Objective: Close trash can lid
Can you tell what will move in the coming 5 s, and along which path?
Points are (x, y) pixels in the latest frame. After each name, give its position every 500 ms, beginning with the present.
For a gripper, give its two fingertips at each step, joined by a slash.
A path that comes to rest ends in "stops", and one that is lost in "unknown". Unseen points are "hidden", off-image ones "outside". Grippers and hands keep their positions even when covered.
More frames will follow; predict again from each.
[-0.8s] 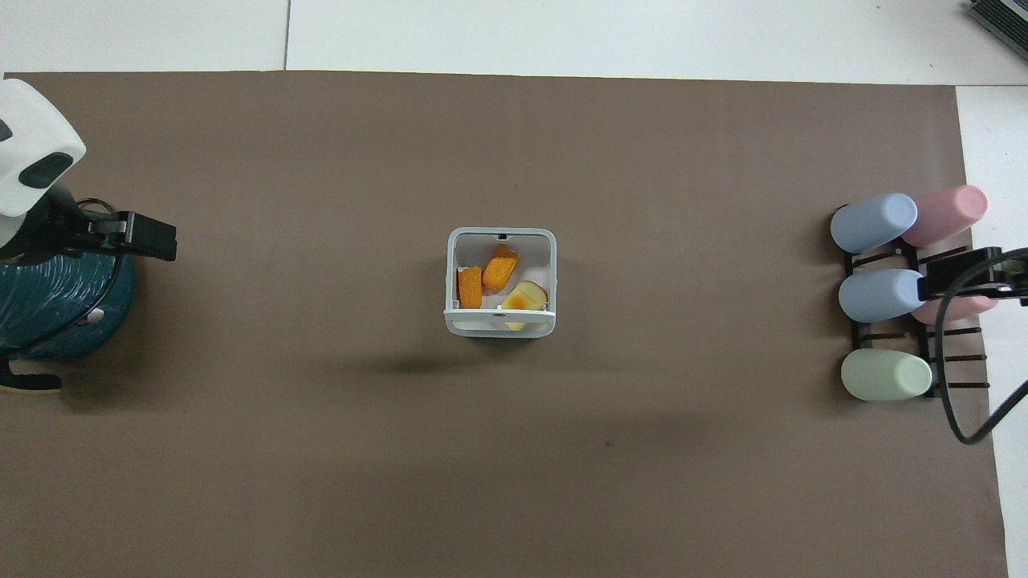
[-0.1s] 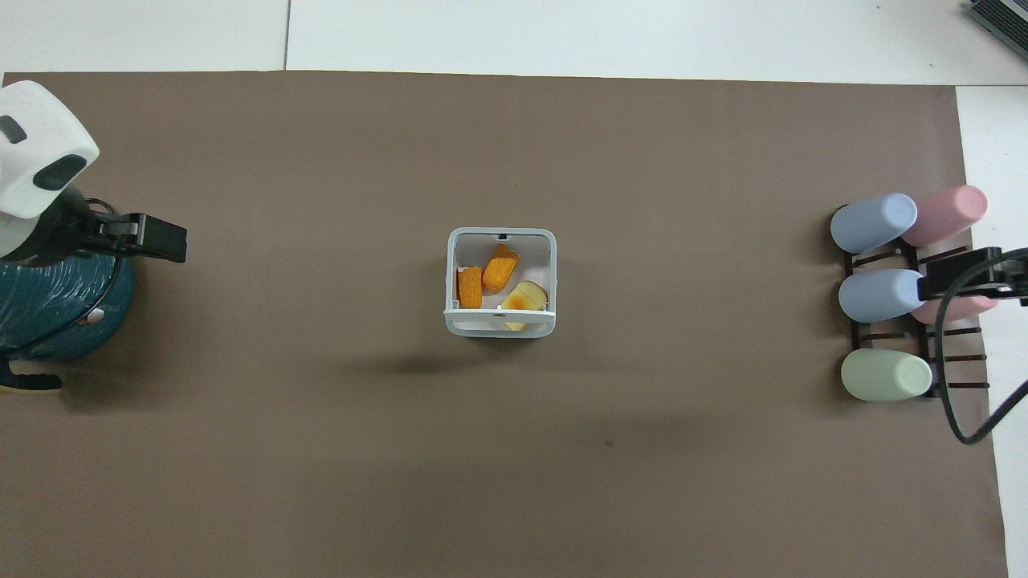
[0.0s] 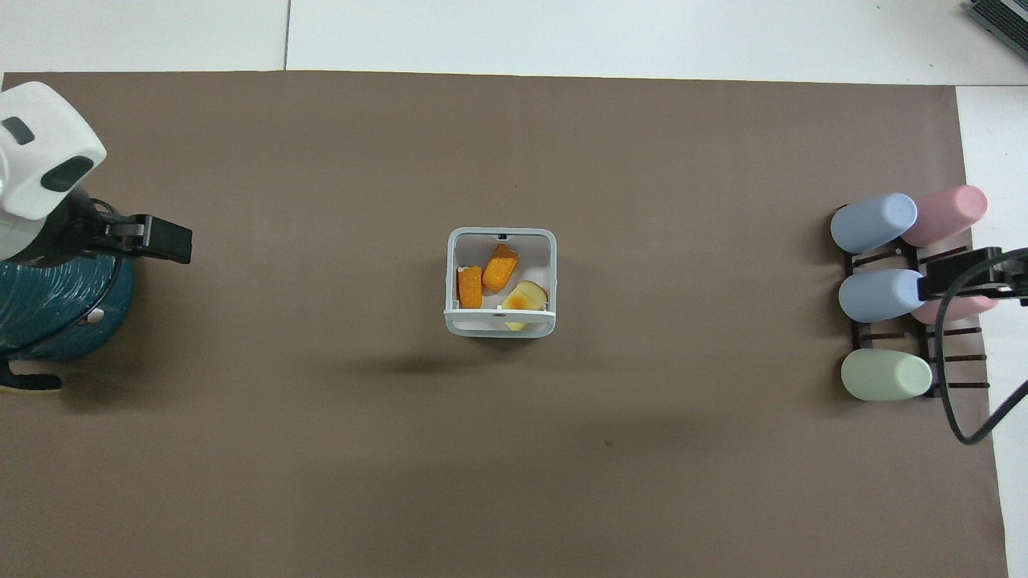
white trash can lid: (501, 318) (501, 318) (501, 318) (501, 318) (501, 318) (501, 318) (501, 304) (501, 290) stops
robot's left gripper: (213, 256)/(124, 249) (315, 311)/(260, 313) (369, 337)/(368, 337) (430, 349)/(429, 349) (470, 344)/(469, 344) (484, 328)/(483, 328) (494, 295)/(493, 296) (481, 257)/(480, 257) (488, 250)/(488, 251) (495, 245)/(494, 246) (498, 241)/(497, 242)

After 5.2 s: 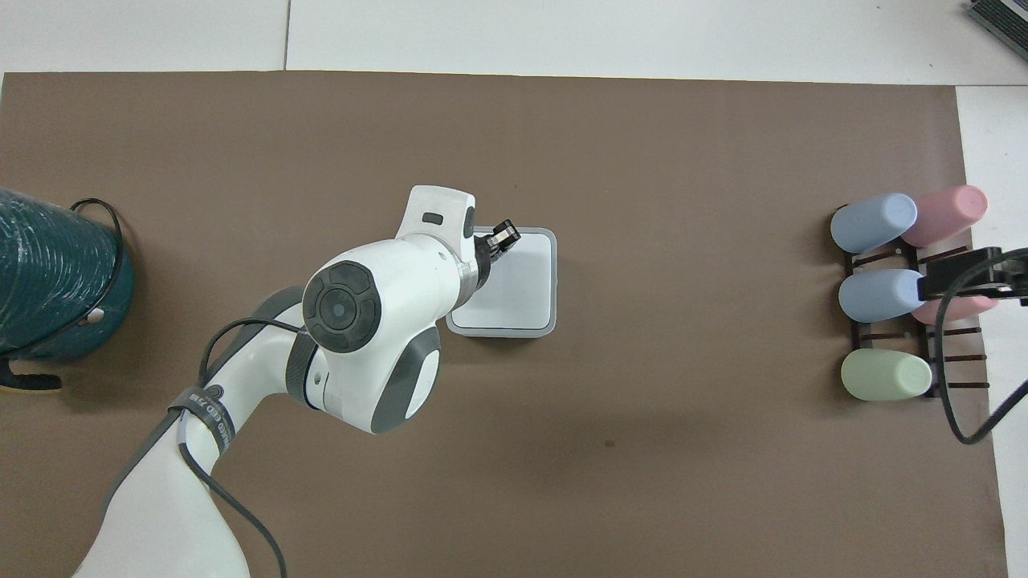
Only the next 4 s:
robot's left gripper: (498, 241)/(497, 241) (499, 240)/(498, 240) (496, 235)/(495, 235) (397, 222)/(396, 222) (211, 228)/(210, 228) (130, 244)/(129, 244) (144, 252)/(98, 251) (163, 245)/(67, 243) (162, 238)/(67, 231)

